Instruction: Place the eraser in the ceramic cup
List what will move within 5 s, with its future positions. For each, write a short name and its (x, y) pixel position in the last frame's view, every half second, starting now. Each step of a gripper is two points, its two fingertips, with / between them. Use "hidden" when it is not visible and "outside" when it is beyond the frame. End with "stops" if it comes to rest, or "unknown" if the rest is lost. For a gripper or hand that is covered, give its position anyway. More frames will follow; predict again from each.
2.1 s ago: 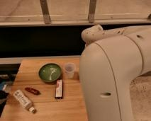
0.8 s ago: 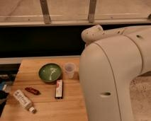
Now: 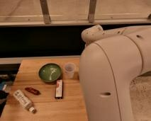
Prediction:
robot's right gripper: (85, 60)/(96, 57) (85, 60)/(96, 57) (84, 60)/(96, 56) (77, 64)/(87, 59) (74, 69)/(85, 64) (74, 69)/(85, 64) (68, 78)/(79, 73) (62, 85)/(75, 81) (59, 87)/(71, 82) (53, 88)/(65, 83) (53, 86)/(65, 82)

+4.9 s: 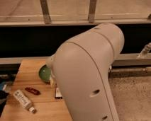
black and white eraser: (59, 89) (59, 89) (59, 89) hidden hidden hidden (61, 84) (61, 72) (62, 58) (63, 57) (64, 57)
robot's right gripper: (53, 87)/(65, 82) (53, 85)/(64, 81) (52, 86)/(63, 81) (53, 87)/(64, 82) (57, 87)/(64, 84) (60, 85)/(61, 85) (60, 80)/(61, 79) (61, 67)/(62, 67) (62, 53)/(63, 53) (62, 50)/(63, 50) (61, 52)/(62, 51)

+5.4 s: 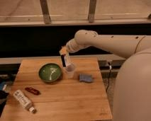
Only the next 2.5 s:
black and white eraser: (65, 57) (67, 60) (68, 61) stops
robot's right gripper: (64, 52)/(65, 52) (67, 55)/(67, 55) (67, 56)/(68, 56) (67, 56)/(68, 56) (66, 57)/(69, 55) (62, 58)/(73, 54)

